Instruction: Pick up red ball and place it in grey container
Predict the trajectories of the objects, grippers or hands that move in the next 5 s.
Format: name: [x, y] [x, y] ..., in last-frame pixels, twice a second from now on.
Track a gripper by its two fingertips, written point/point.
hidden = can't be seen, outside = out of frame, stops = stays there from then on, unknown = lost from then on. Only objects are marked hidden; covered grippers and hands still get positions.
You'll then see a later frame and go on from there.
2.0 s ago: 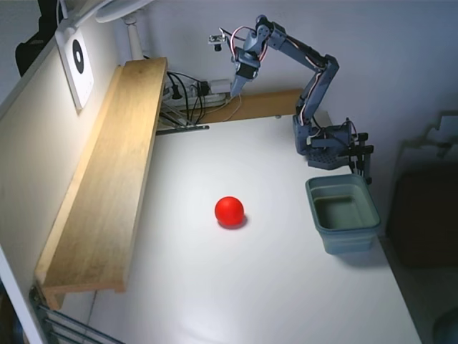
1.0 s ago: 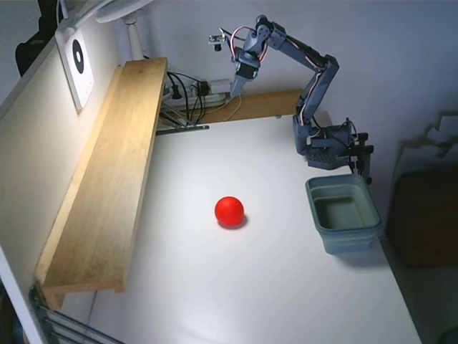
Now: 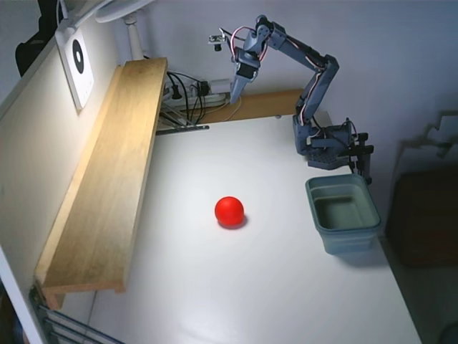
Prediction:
gripper: [231, 98]/[231, 103] [232, 98]/[232, 111] [237, 110]/[249, 123] [244, 116]/[263, 128] [243, 122]/[262, 134] [232, 133]/[250, 145] [229, 139]/[248, 152] [227, 140]/[246, 153] [227, 151]/[246, 164] [229, 163]/[248, 176] [231, 174]/[250, 188]

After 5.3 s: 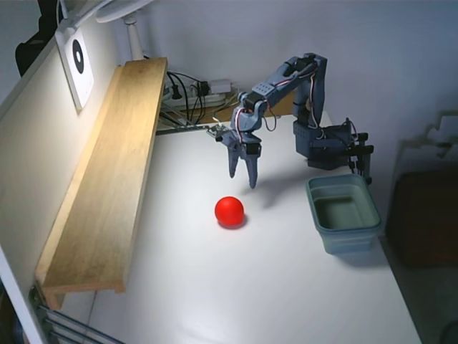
red ball: [229, 211] [229, 211] [229, 211] [229, 211] [229, 211] [228, 212] [224, 213] [222, 213] [221, 213] [218, 200] [215, 185]
gripper: [232, 178]/[251, 192] [239, 183]/[261, 196] [238, 185]/[260, 199] [238, 192]/[260, 206] [234, 201]/[255, 215] [222, 212]/[243, 227] [212, 216]/[234, 231] [212, 217]/[226, 228] [212, 217]/[226, 228] [210, 206]/[224, 216] [208, 191]/[222, 201]

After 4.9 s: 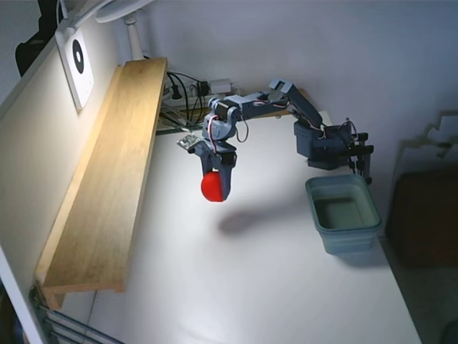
red ball: [215, 186] [226, 190] [252, 199] [260, 200] [263, 199] [266, 193] [266, 191] [276, 182] [309, 182] [339, 198] [342, 222]
gripper: [207, 192]/[222, 202] [211, 193]/[227, 203] [249, 209]/[272, 216] [249, 208]/[272, 214] [254, 207]/[276, 213] [255, 201]/[278, 208] [256, 202]/[278, 208] [255, 187]/[278, 193] [307, 194]/[334, 196] [327, 195]/[354, 194] [327, 193]/[367, 192]

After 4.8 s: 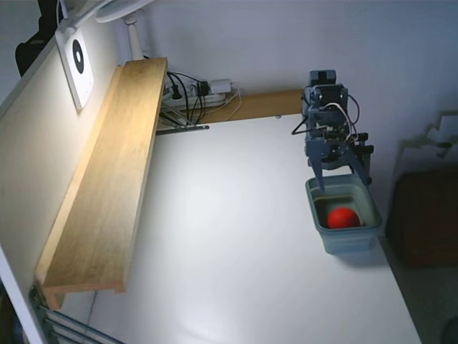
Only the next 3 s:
gripper: [327, 193]/[367, 192] [327, 193]/[367, 192] [321, 193]/[360, 193] [284, 180]/[315, 183] [243, 155]/[259, 160] [226, 127]/[231, 131] [226, 108]/[226, 109]

